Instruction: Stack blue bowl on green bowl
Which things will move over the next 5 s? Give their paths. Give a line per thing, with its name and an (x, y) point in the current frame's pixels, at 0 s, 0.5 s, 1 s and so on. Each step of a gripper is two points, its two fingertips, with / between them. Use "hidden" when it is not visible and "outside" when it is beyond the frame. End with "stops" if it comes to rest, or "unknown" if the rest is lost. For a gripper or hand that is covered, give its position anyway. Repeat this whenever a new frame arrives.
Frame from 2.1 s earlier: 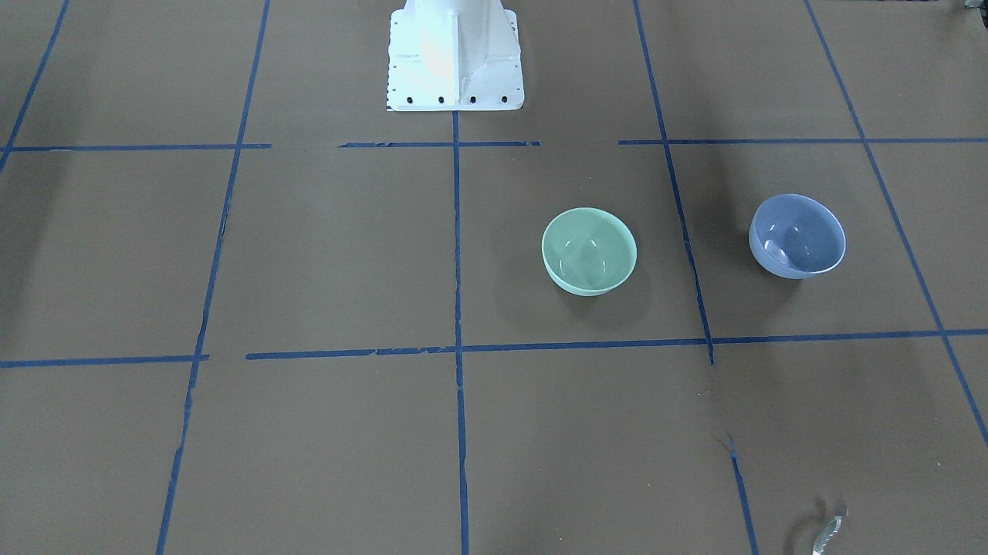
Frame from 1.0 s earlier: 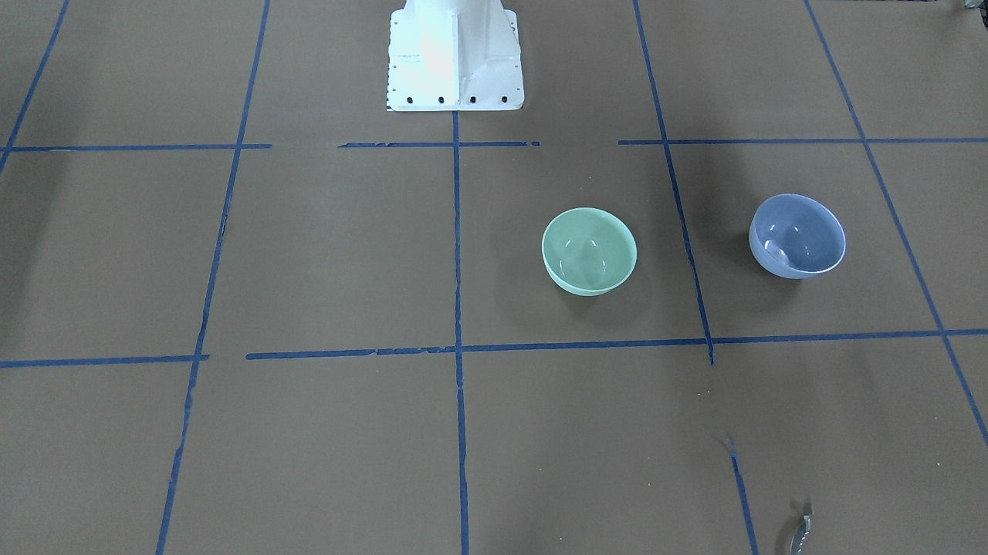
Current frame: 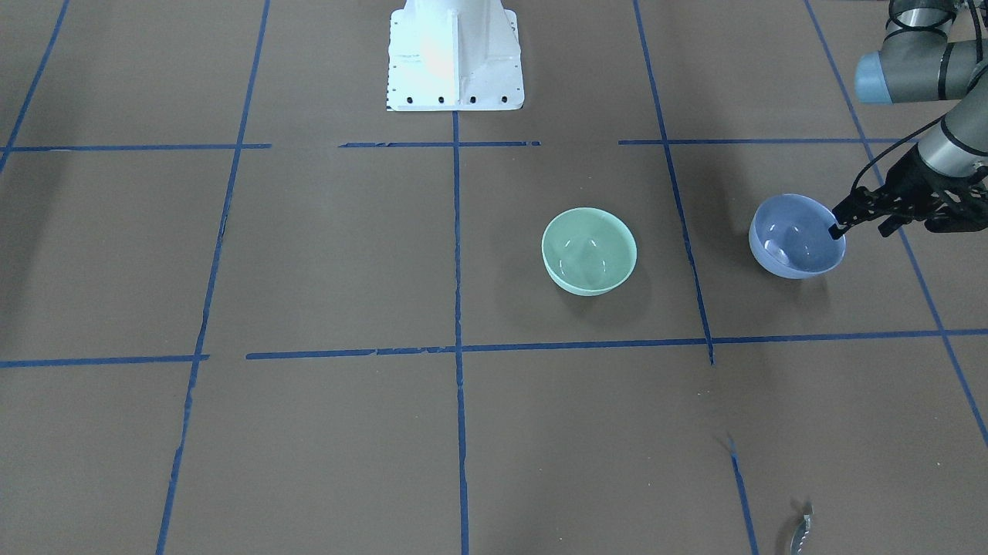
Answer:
blue bowl: (797, 237) (800, 225) (803, 213) (805, 196) (800, 166) (796, 137) (742, 154) (672, 187) (602, 220) (595, 236) (590, 247)
robot's left gripper: (879, 233)/(833, 234) (846, 236)/(805, 236) (827, 230)/(824, 230) (848, 201)/(846, 201) (897, 158)/(894, 158) (874, 131)/(871, 131) (723, 158)/(720, 158) (660, 202)/(657, 202) (640, 217)/(637, 218) (633, 222)/(630, 222) (651, 222)/(619, 222)

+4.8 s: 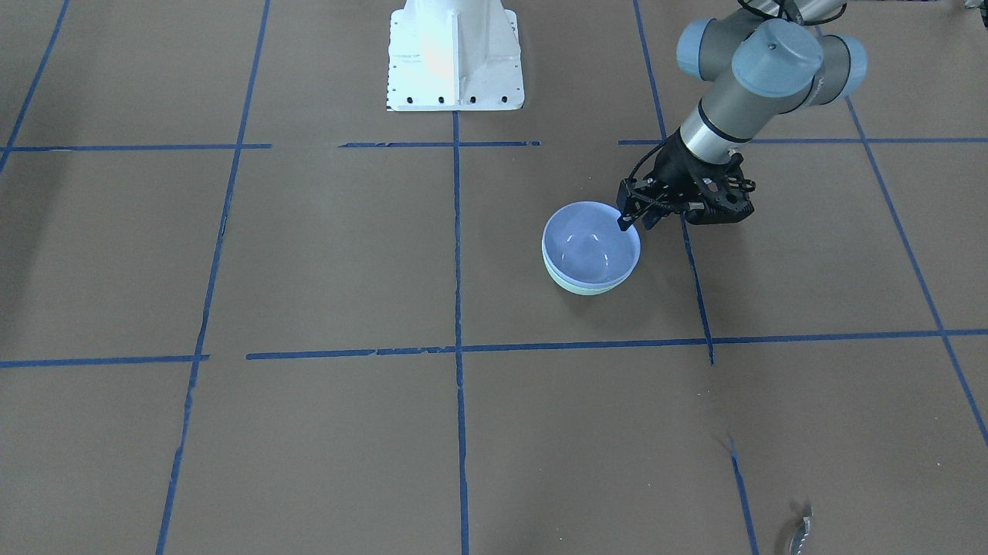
robot's left gripper: (643, 224)/(623, 225) (678, 219)/(629, 216) (824, 236)/(759, 225) outside/(940, 208) outside outside outside outside outside stops

